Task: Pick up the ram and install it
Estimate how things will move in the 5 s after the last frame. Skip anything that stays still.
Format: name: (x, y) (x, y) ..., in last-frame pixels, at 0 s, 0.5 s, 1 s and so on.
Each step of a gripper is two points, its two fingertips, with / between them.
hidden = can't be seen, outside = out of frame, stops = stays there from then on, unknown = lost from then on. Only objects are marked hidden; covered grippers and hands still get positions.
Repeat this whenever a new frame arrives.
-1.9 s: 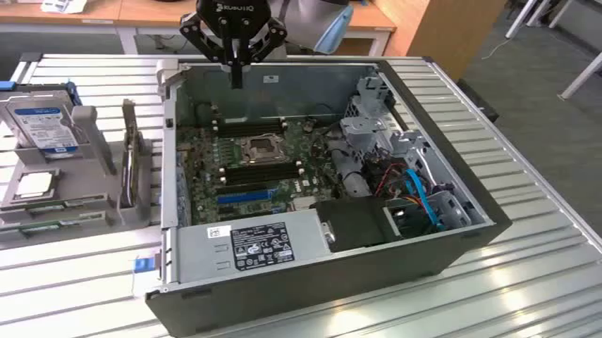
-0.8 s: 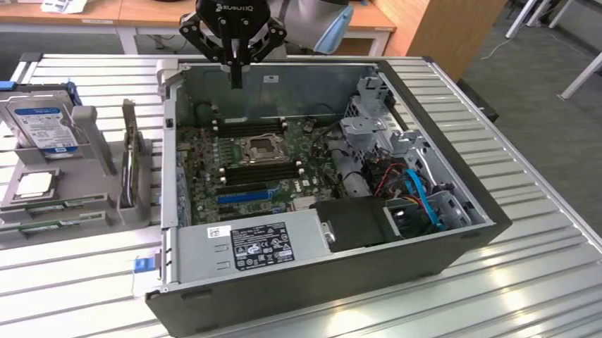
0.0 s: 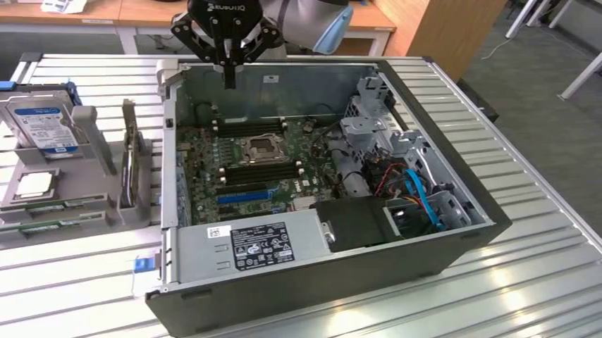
black Robotiq two-finger gripper: (228, 88)/(233, 88) (222, 89)/(227, 89) (214, 89)/(219, 89) (205, 89)/(211, 89) (198, 89)/(203, 89) (192, 90)/(197, 90) (185, 90)/(191, 90) (181, 90)/(186, 90) (176, 90)/(182, 90) (171, 90)/(178, 90) (165, 91)/(171, 91)

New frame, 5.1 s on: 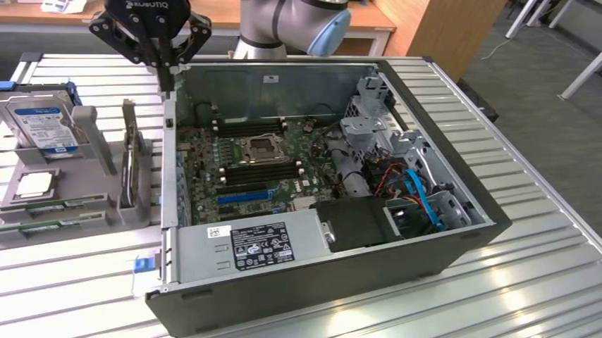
black Robotiq two-finger gripper: (164, 91)/(170, 91) (158, 91)/(164, 91) (152, 91)/(159, 91) (147, 91)/(153, 91) (141, 92)/(148, 92) (137, 92)/(144, 92) (131, 92)/(138, 92) (125, 92)/(132, 92) (119, 93)/(127, 93) (113, 93)/(120, 93) (106, 94)/(114, 94)

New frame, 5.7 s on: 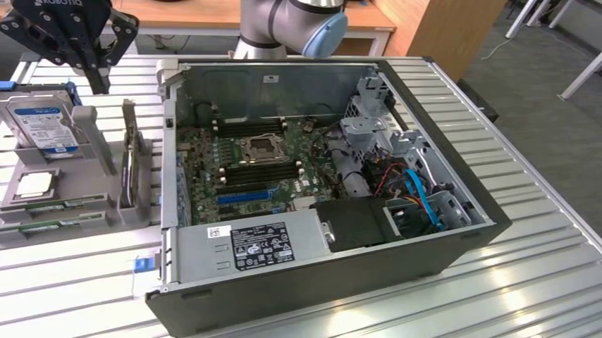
black Robotiq two-finger gripper: (97, 94)/(104, 94) (91, 94)/(98, 94) (83, 94)/(91, 94) (75, 95)/(83, 95) (68, 95)/(76, 95) (61, 96)/(69, 95) (54, 96)/(62, 96) (47, 96)/(54, 96) (39, 97)/(47, 97) (31, 97)/(39, 97) (23, 98)/(31, 97)

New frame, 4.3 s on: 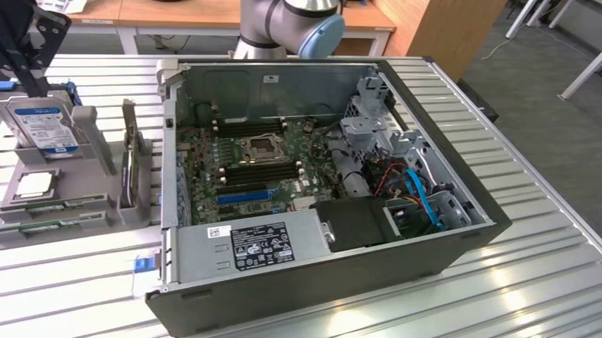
black Robotiq two-finger gripper: (34, 97)/(42, 97) (26, 97)/(34, 97) (18, 98)/(27, 97) (11, 98)/(19, 98) (5, 98)/(13, 98) (1, 99)/(7, 98) (0, 99)/(3, 98) outside outside outside outside

